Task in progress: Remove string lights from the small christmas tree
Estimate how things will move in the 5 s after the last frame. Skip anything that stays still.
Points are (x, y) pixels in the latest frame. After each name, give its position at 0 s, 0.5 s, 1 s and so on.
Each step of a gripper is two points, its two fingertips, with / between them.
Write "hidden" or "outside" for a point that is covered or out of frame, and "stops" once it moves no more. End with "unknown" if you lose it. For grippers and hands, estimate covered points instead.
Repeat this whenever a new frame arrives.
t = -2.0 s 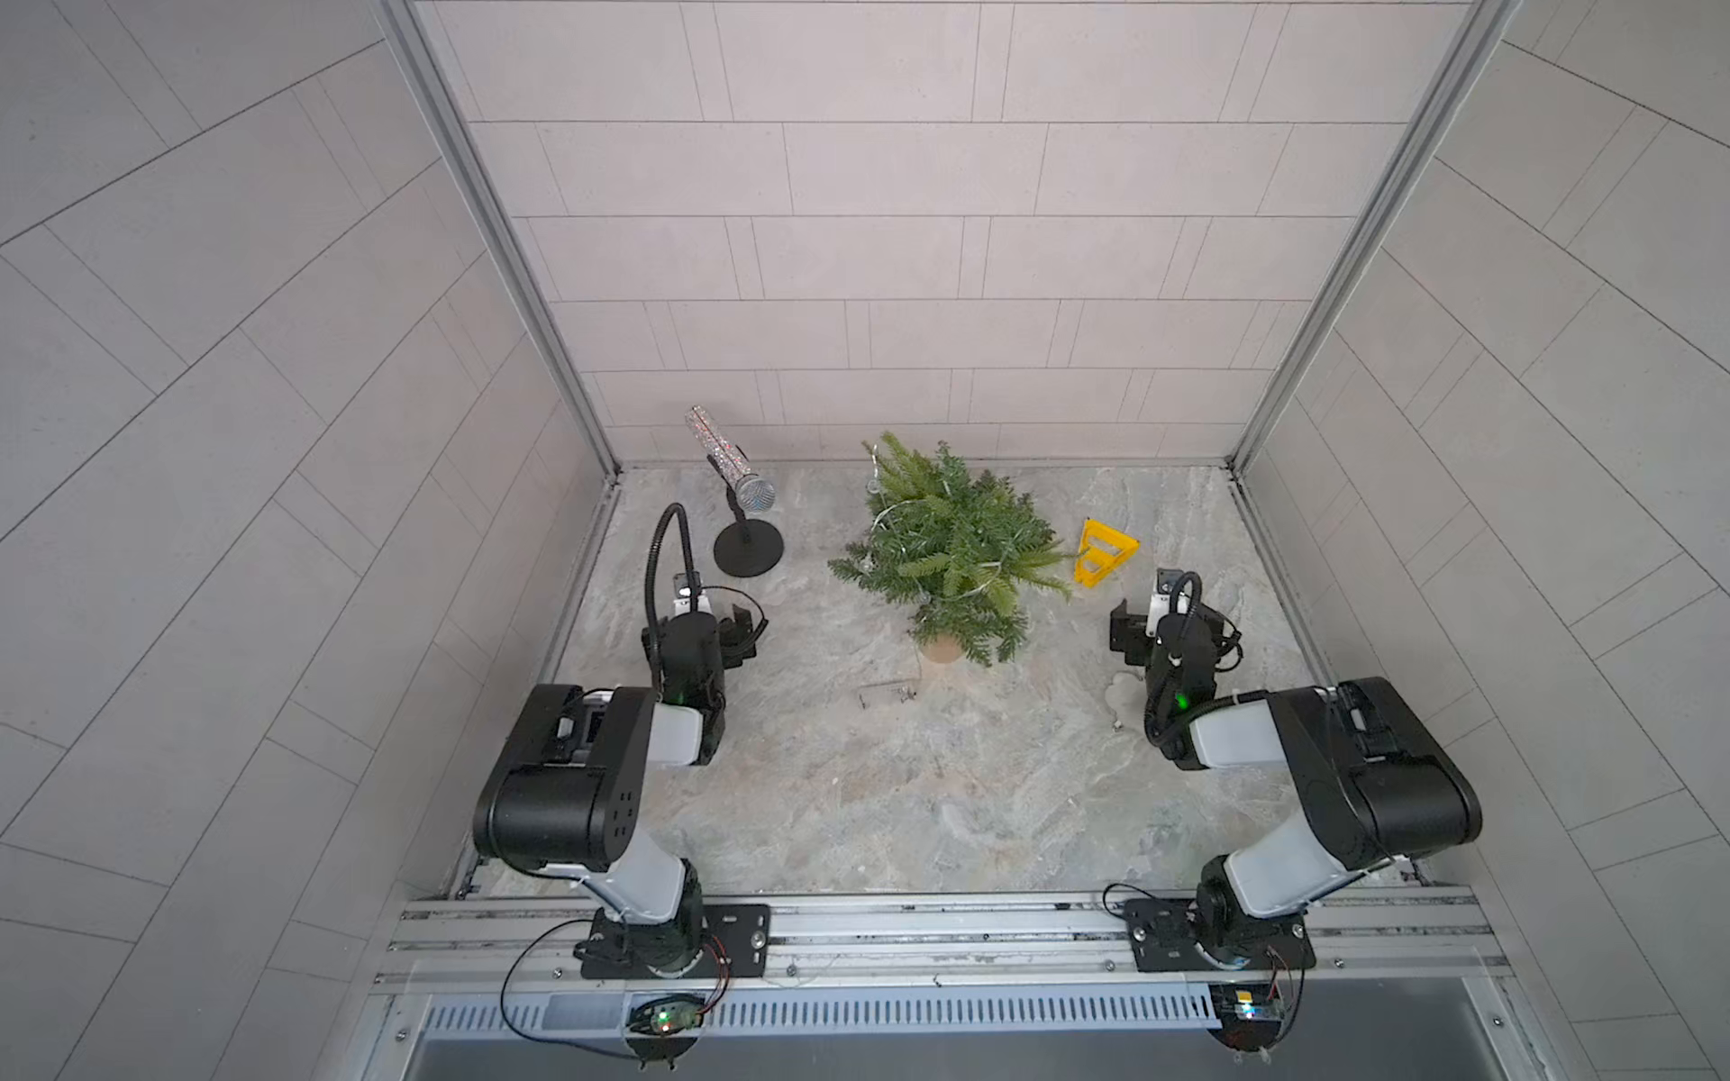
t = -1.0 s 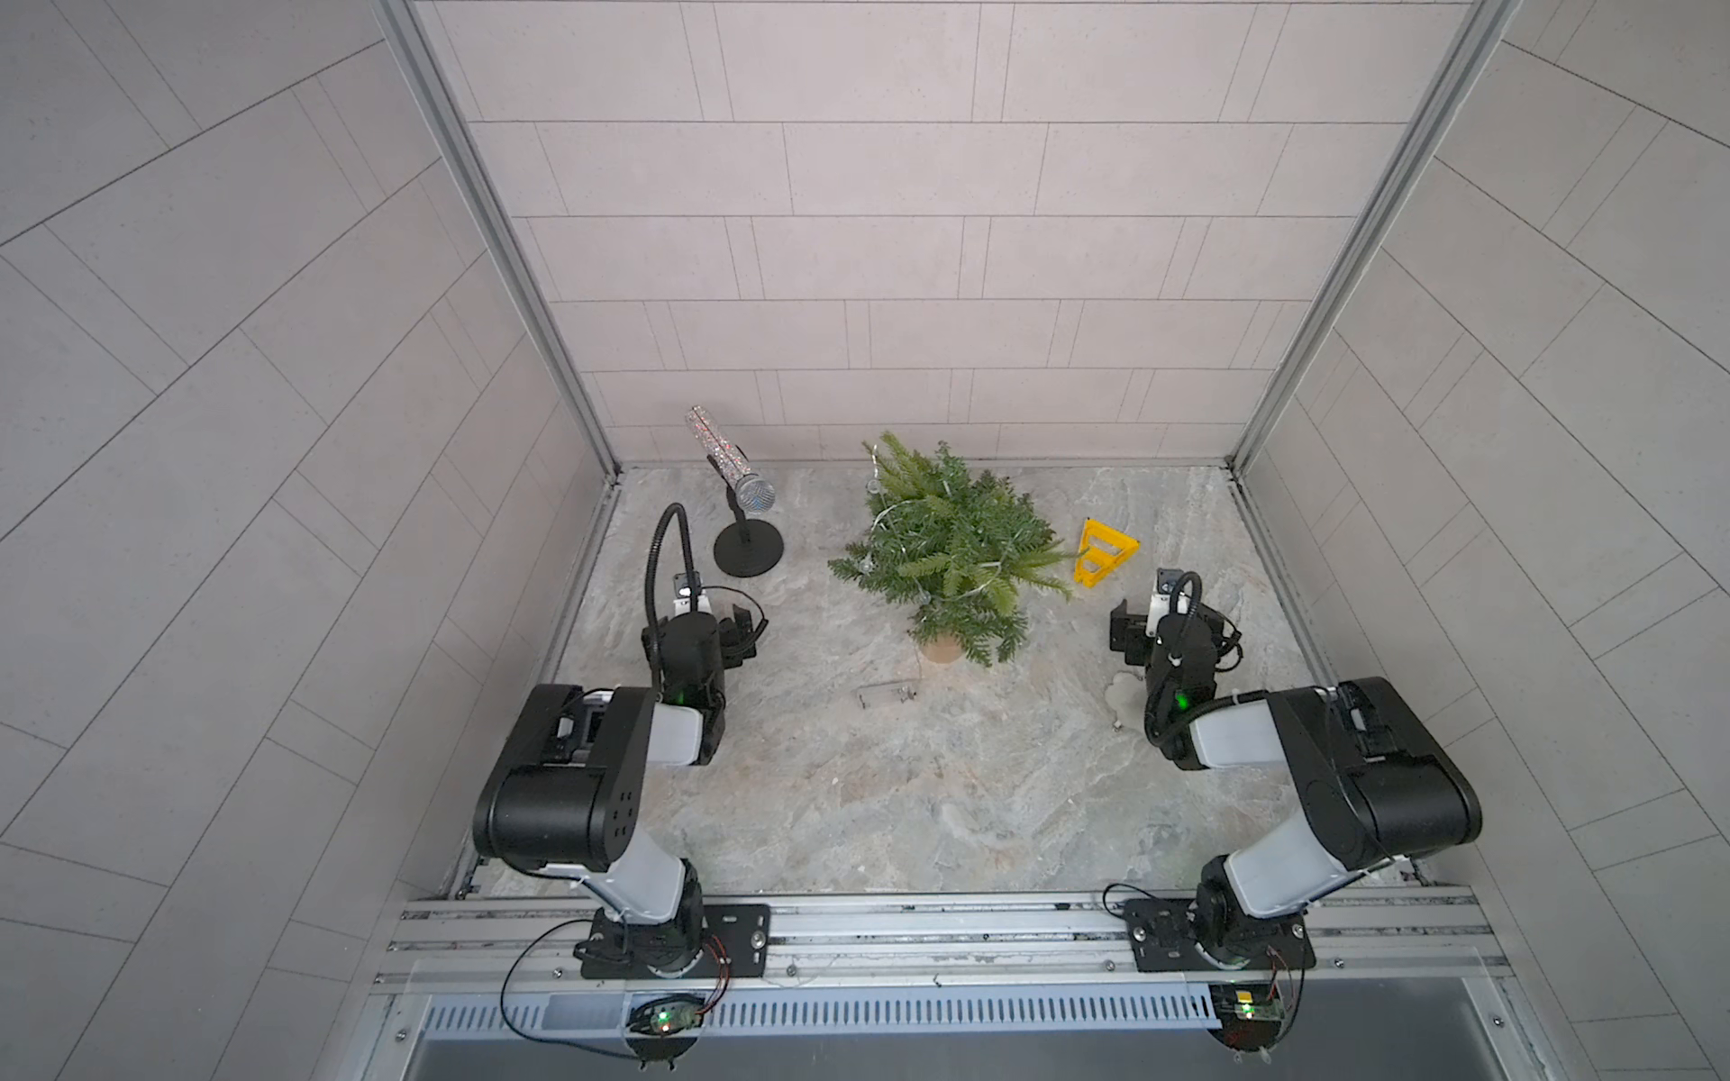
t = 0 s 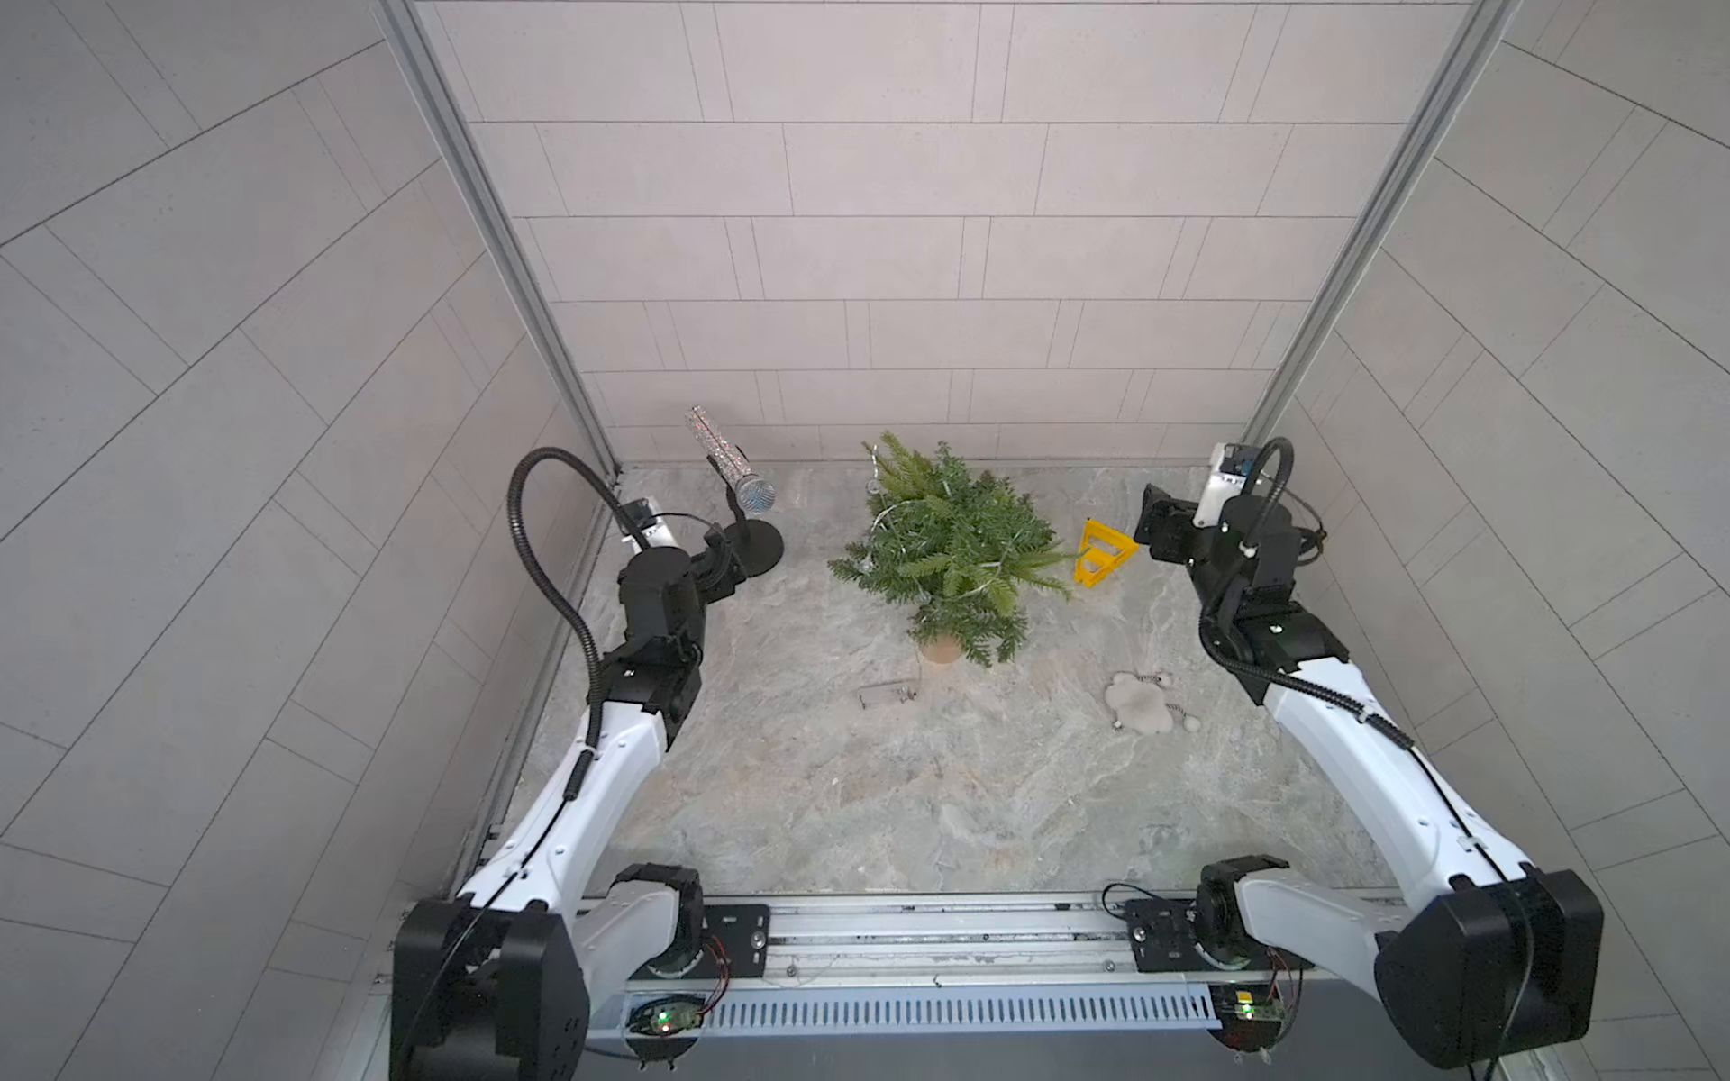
left gripper: (714, 530)/(741, 549) (826, 575)/(841, 587) (868, 560)/(883, 584) (878, 562)/(896, 585) (885, 568)/(903, 590) (881, 558)/(900, 580) (880, 531)/(896, 556) (879, 504)/(892, 533) (880, 496)/(892, 524) (886, 488)/(896, 509) (895, 482)/(900, 487)
right gripper: (1135, 524)/(1149, 486) (1107, 536)/(1092, 484) (1100, 545)/(1078, 491) (1098, 550)/(1077, 498) (1096, 555)/(1075, 505) (1095, 560)/(1073, 511) stops

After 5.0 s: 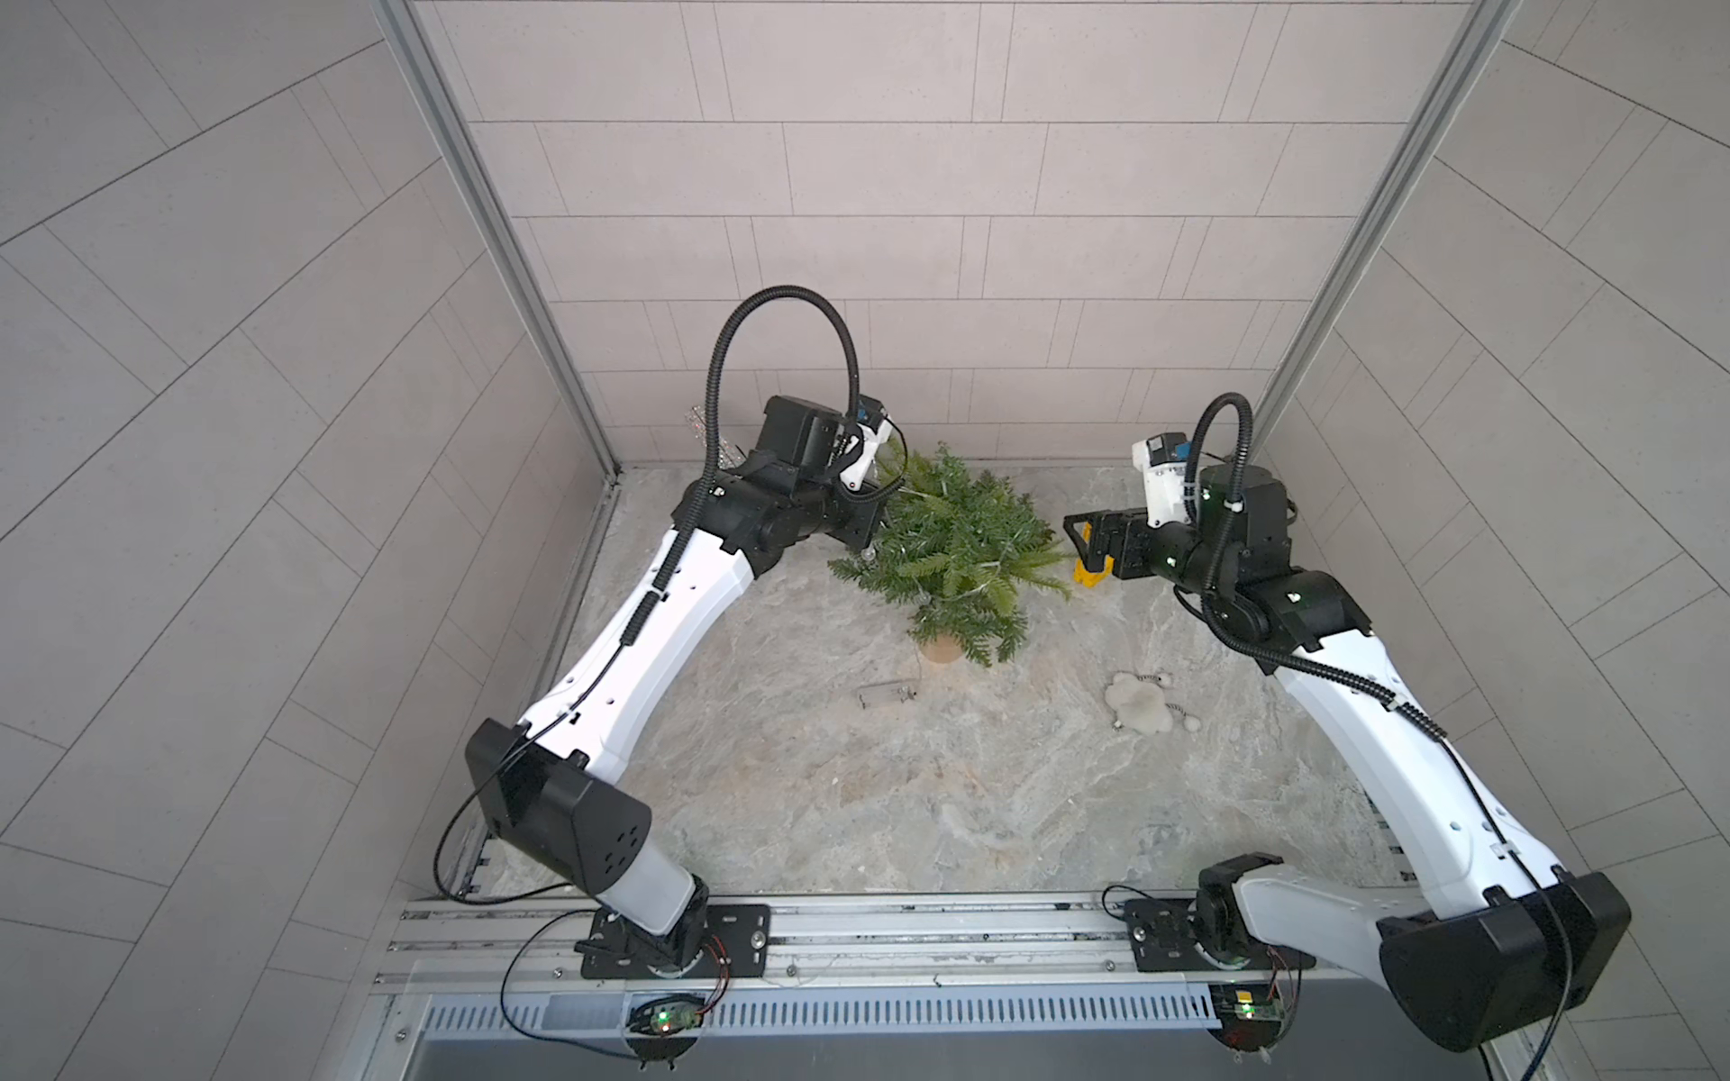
clear bulb string lights: (925, 559) (927, 554) (934, 547) (943, 542) (948, 541) (957, 542) (970, 546) (980, 546) (991, 553) (1002, 566) (1007, 583)
left gripper: (895, 484)/(900, 489) (898, 451)/(903, 457) (933, 422)/(939, 427) (963, 405)/(968, 411) (978, 405)/(983, 411) (983, 410)/(988, 416) (1001, 432)/(1007, 438) (1006, 444)/(1012, 451) (1014, 482)/(1019, 495) (1013, 540)/(1019, 560) (965, 598)/(977, 623)
right gripper: (1087, 565)/(1062, 516) (1084, 562)/(1060, 513) (1079, 524)/(1044, 475) (1038, 498)/(1000, 456) (1005, 472)/(972, 441) (996, 441)/(996, 433) (1024, 458)/(1024, 450) (1034, 478)/(1036, 470) (1054, 503)/(1057, 495) (1080, 530)/(1083, 522) (1099, 559)/(1102, 551)

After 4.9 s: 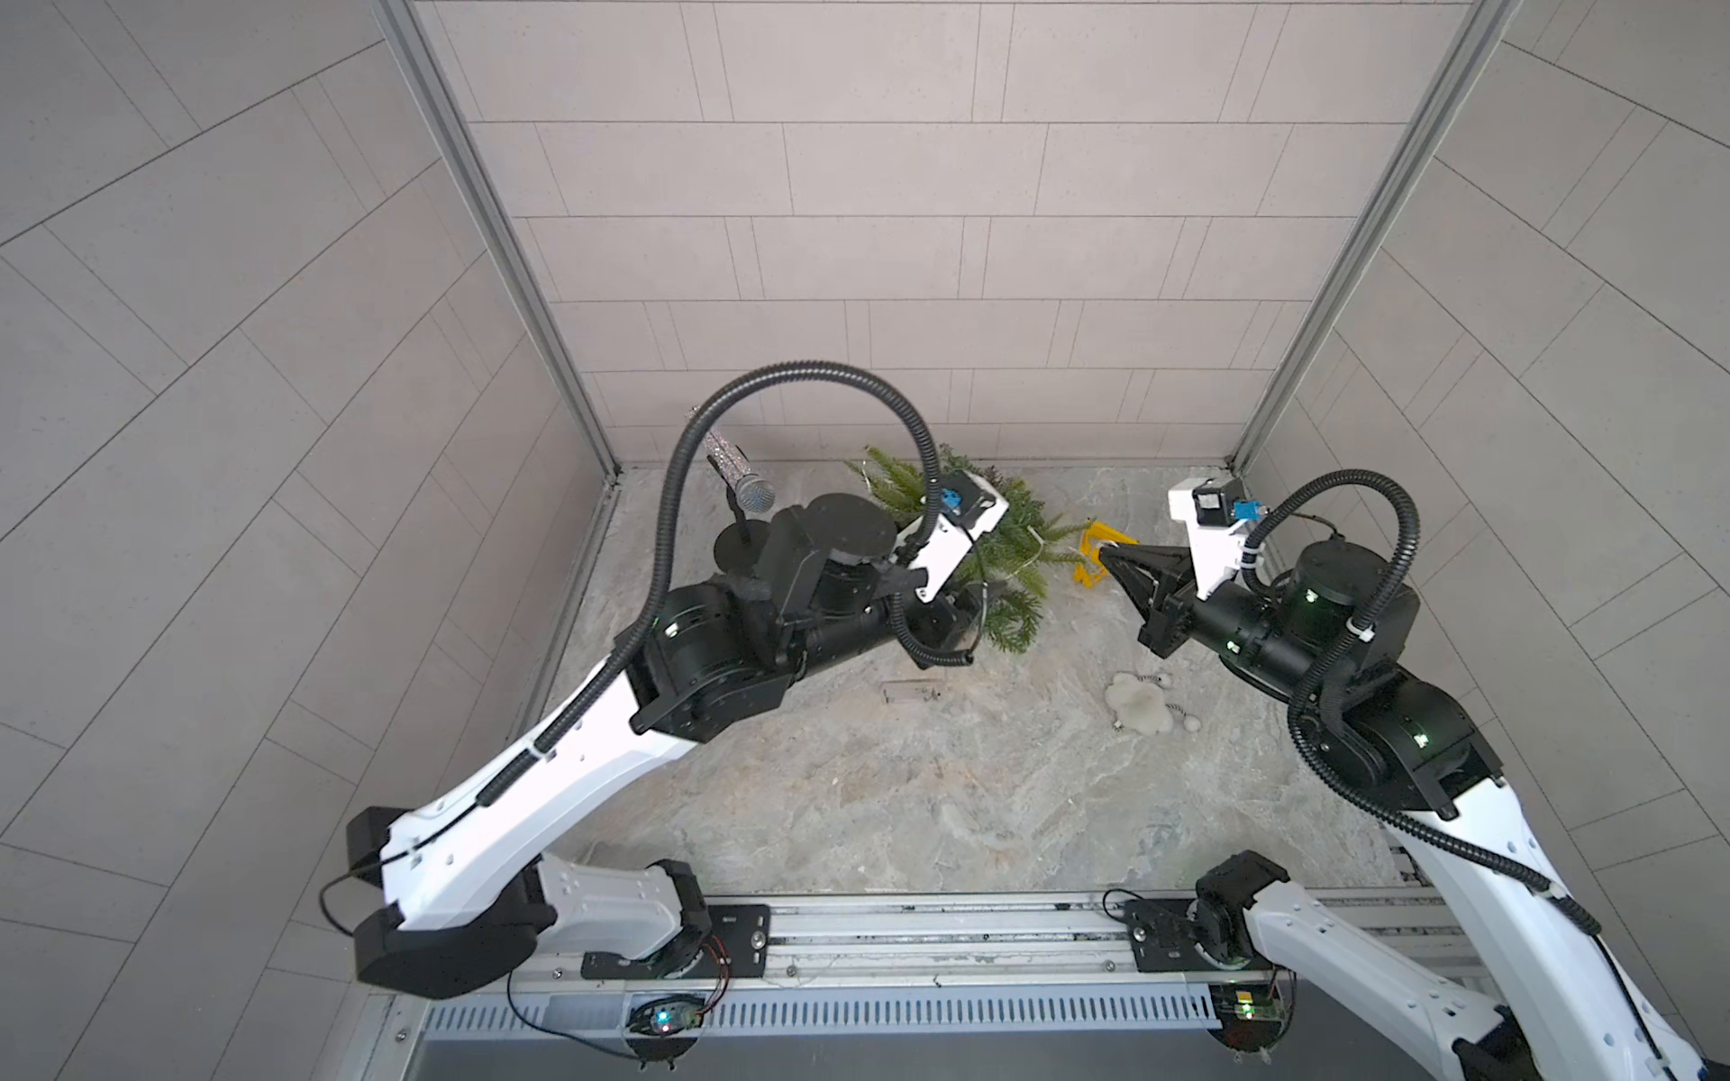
clear bulb string lights: (1008, 581) (1000, 592) (984, 604) (948, 595) (923, 581) stops
left gripper: (976, 595)/(987, 616) (919, 611)/(938, 651) (911, 620)/(948, 636) (905, 610)/(944, 624) (888, 607)/(929, 621) (902, 597)/(940, 617) (902, 582)/(938, 603) (897, 564)/(930, 585) (892, 557)/(918, 574) (882, 559)/(897, 568) (875, 552)/(883, 557)
right gripper: (1098, 554)/(1100, 546) (1106, 578)/(1108, 570) (1081, 608)/(1084, 600) (986, 586)/(989, 577) (928, 562)/(931, 554) (893, 562)/(896, 554) (888, 576)/(890, 568) (893, 595)/(895, 587) (904, 622)/(910, 613) (925, 664)/(940, 650) (944, 677)/(966, 661)

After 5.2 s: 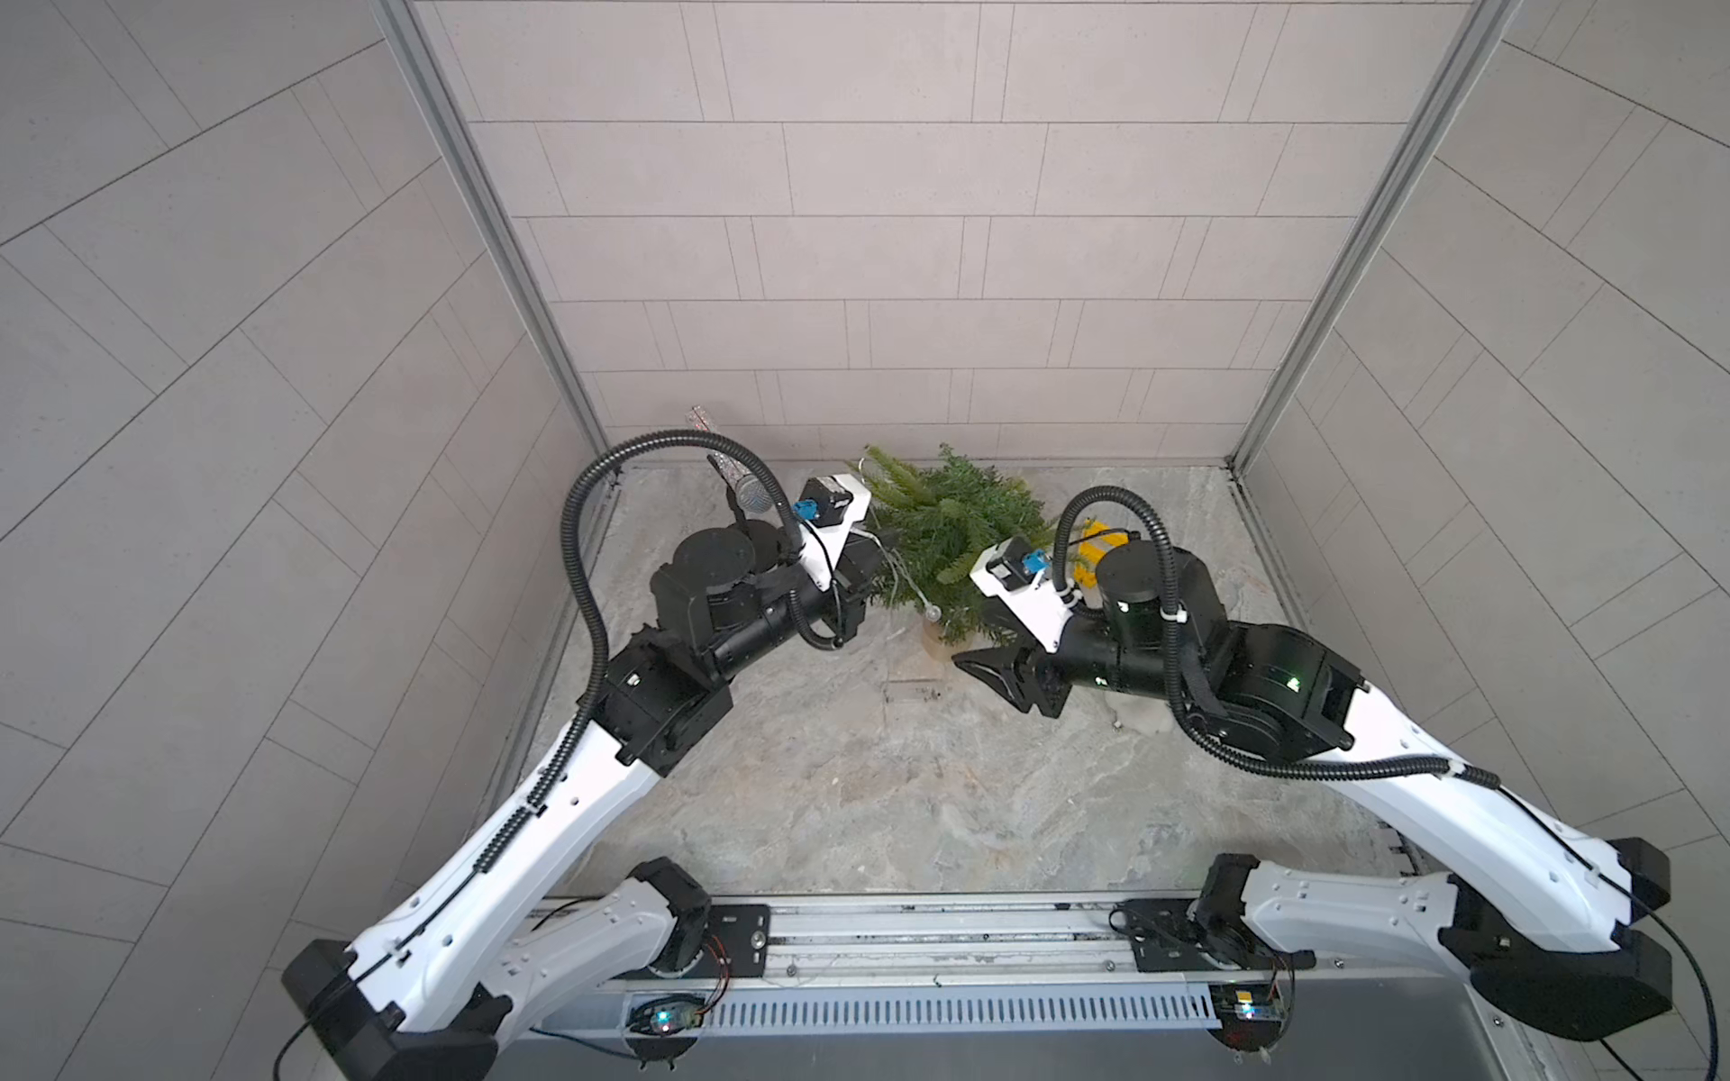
clear bulb string lights: (908, 581) (893, 579) (875, 565) (860, 531) (860, 496) (861, 471) (868, 465) (870, 467) (869, 475) (875, 483) (887, 482)
left gripper: (873, 543)/(881, 549) (856, 531)/(864, 537) (819, 482)/(827, 487) (790, 404)/(798, 410) (791, 317)/(801, 322) (794, 249)/(805, 255) (802, 225)/(813, 233) (807, 229)/(818, 237) (814, 253)/(824, 261) (837, 293)/(845, 302) (860, 313)/(867, 322)
right gripper: (951, 659)/(973, 643) (958, 636)/(979, 617) (953, 607)/(977, 581) (941, 539)/(971, 510) (898, 478)/(929, 440) (865, 440)/(896, 397) (856, 437)/(884, 393) (849, 434)/(875, 389) (849, 405)/(866, 375) (872, 367)/(877, 357) (906, 342)/(911, 334)

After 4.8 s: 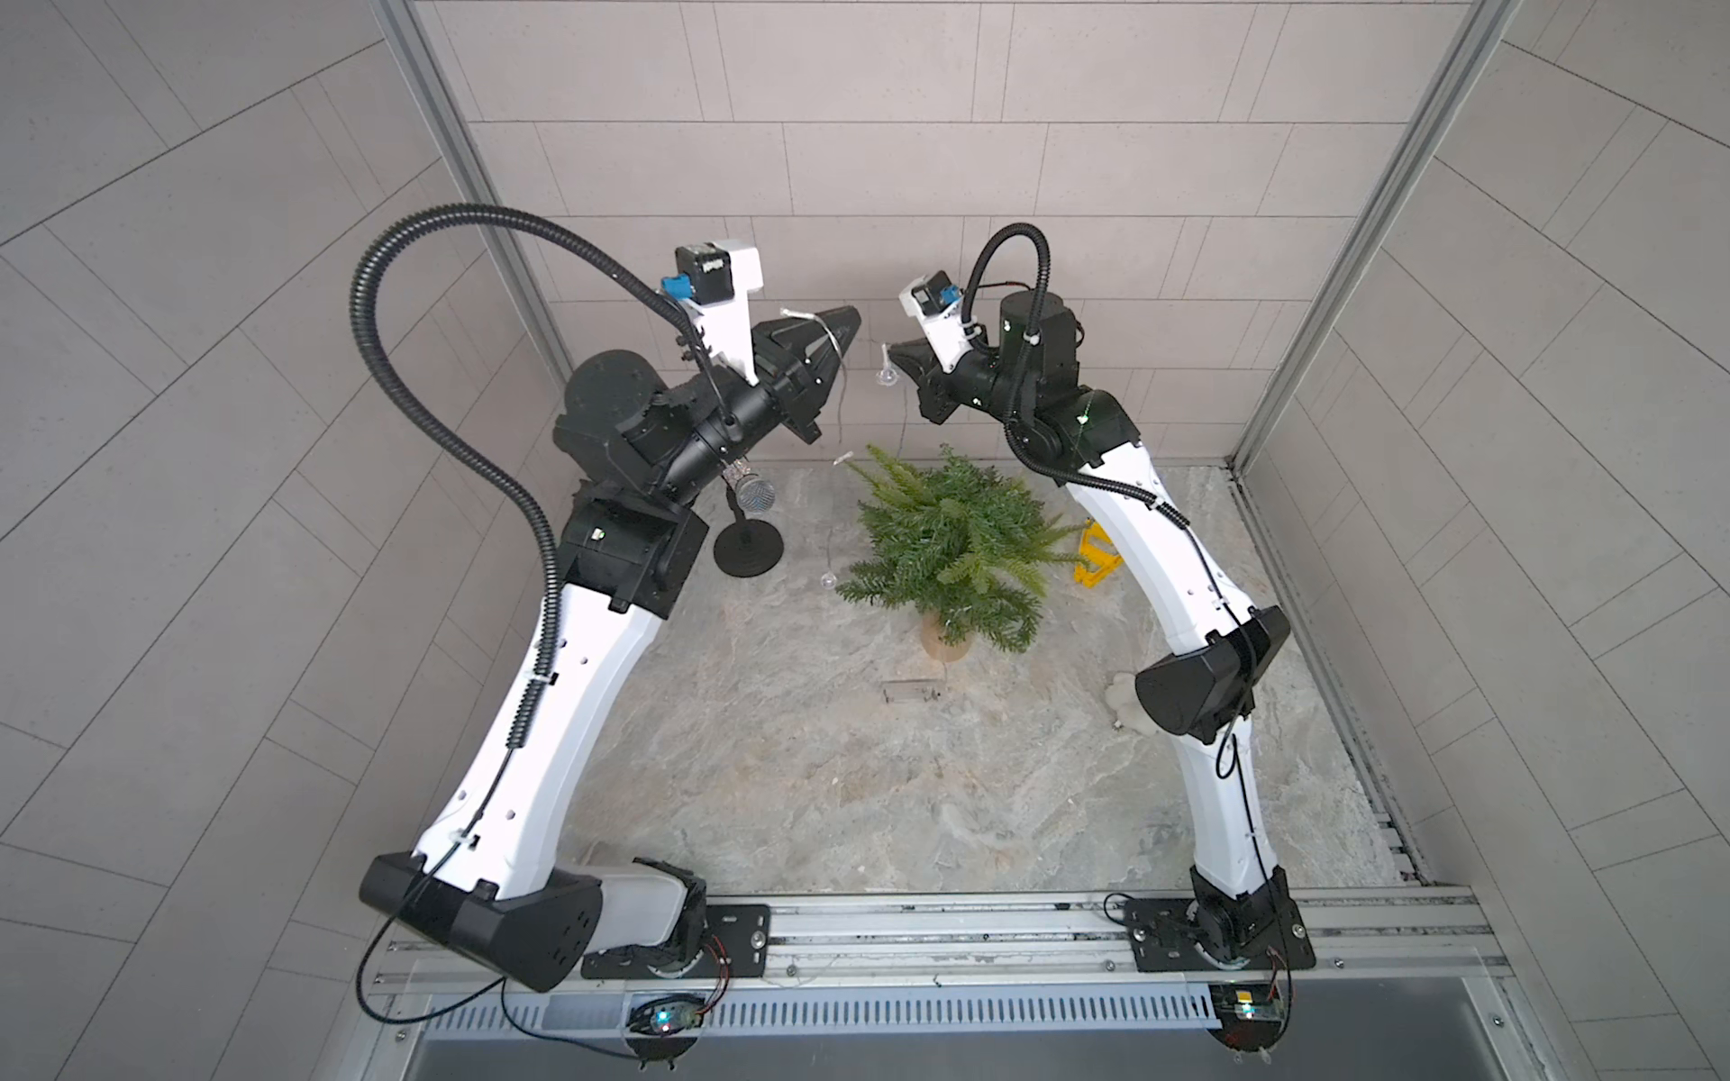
clear bulb string lights: (870, 486) (911, 476) (931, 478) (957, 486) (984, 495) (1000, 502) (1007, 509) (1015, 530) (1041, 570) (1041, 559) (1041, 554)
left gripper: (852, 308)/(860, 316) (873, 322)/(878, 330) (902, 340)/(908, 348) (936, 367)/(941, 376) (971, 397)/(974, 407) (983, 413)/(983, 424) (990, 425)/(990, 436) (1011, 490)/(1011, 499) (1043, 621)/(1054, 642) (994, 605)/(1010, 623) (972, 606)/(994, 625)
right gripper: (887, 354)/(892, 346) (935, 324)/(941, 316) (998, 329)/(1006, 321) (1045, 347)/(1053, 339) (1086, 369)/(1095, 361) (1121, 377)/(1129, 371) (1134, 396)/(1142, 388) (1131, 413)/(1139, 407) (1150, 439)/(1158, 434) (1165, 419)/(1173, 413) (1173, 405)/(1182, 400)

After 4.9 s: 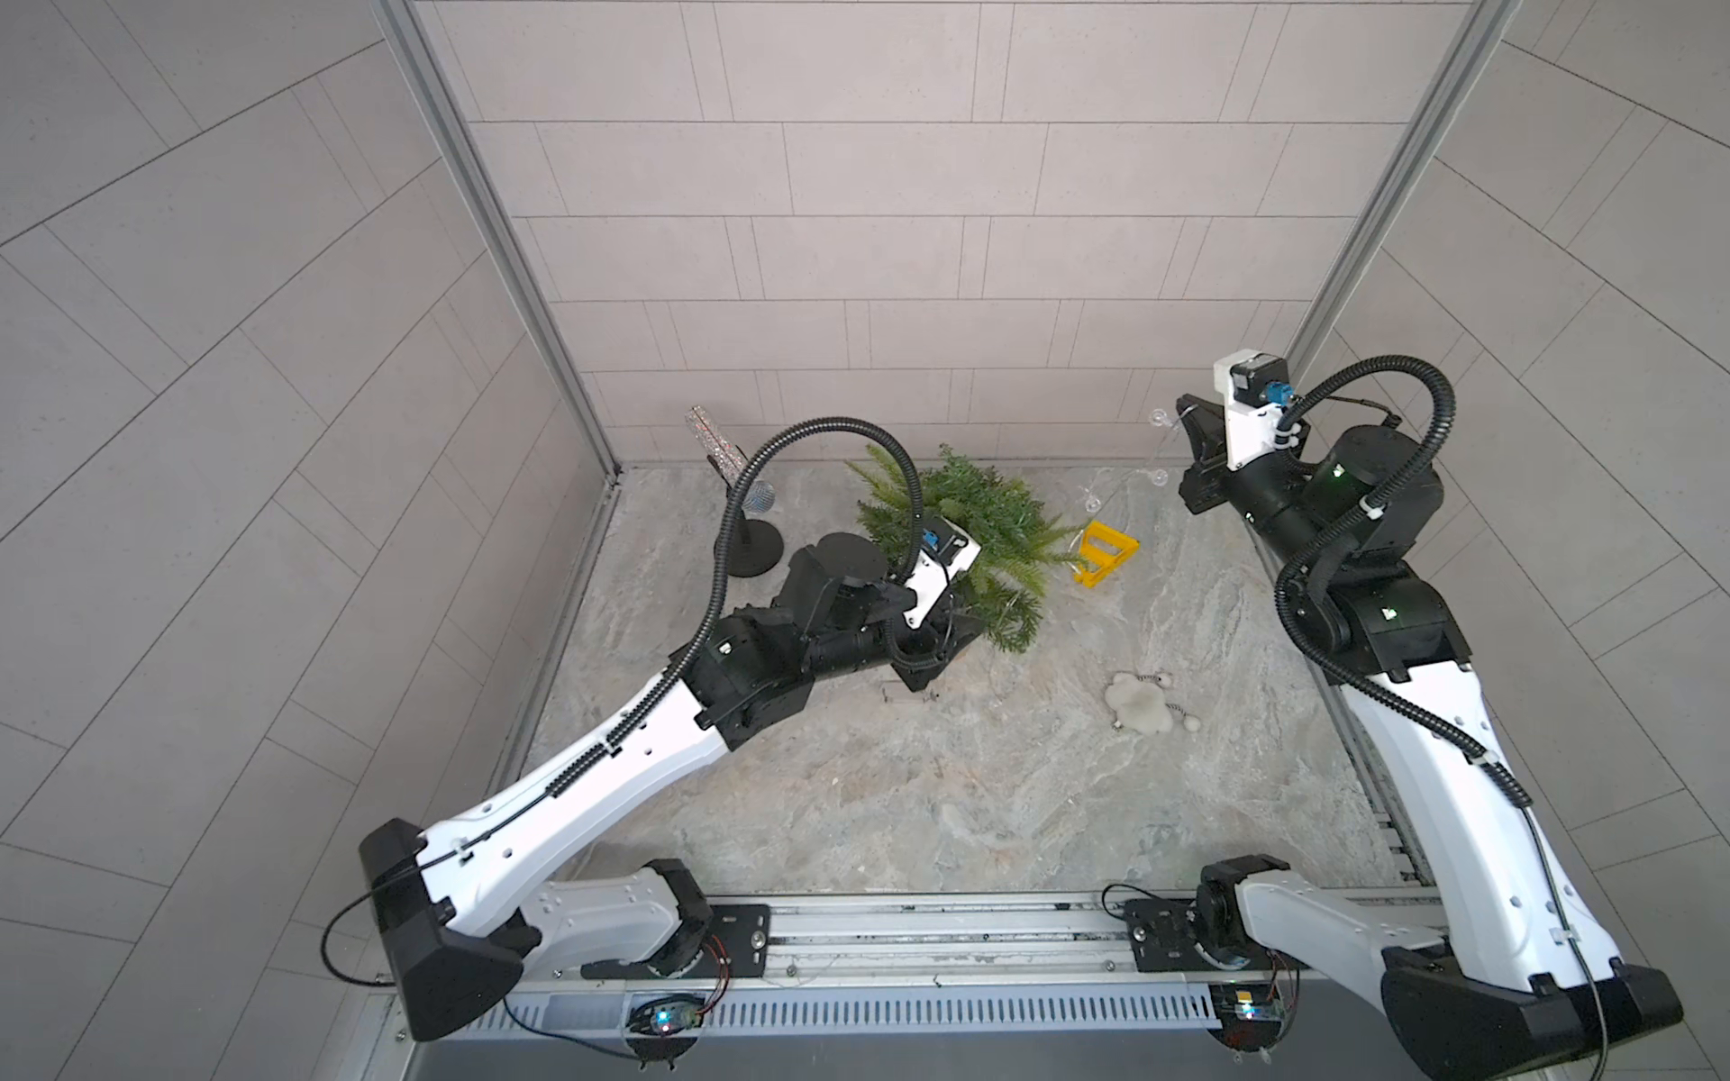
clear bulb string lights: (1041, 554) (1043, 554) (1041, 554) (1041, 554) (1041, 557) (1041, 559) (1046, 563) (1056, 572) (1070, 593) (1081, 611) (1056, 588)
left gripper: (968, 603)/(989, 622) (983, 616)/(1008, 633) (992, 605)/(1019, 622) (992, 605)/(1019, 620) (993, 610)/(1013, 620) (993, 616)/(1005, 623) (1001, 629)/(1011, 634) (1018, 652)/(1026, 657) (1034, 684)/(1040, 690) (1049, 700)/(1054, 705) (985, 656)/(992, 661)
right gripper: (1176, 403)/(1184, 397) (1167, 412)/(1175, 406) (1160, 419)/(1168, 413) (1158, 421)/(1166, 415) (1155, 422)/(1164, 416) (1154, 422)/(1162, 416) (1153, 422)/(1161, 416) (1149, 426)/(1157, 421) (1144, 450)/(1152, 444) (1143, 484)/(1151, 478) (1153, 451)/(1161, 446)

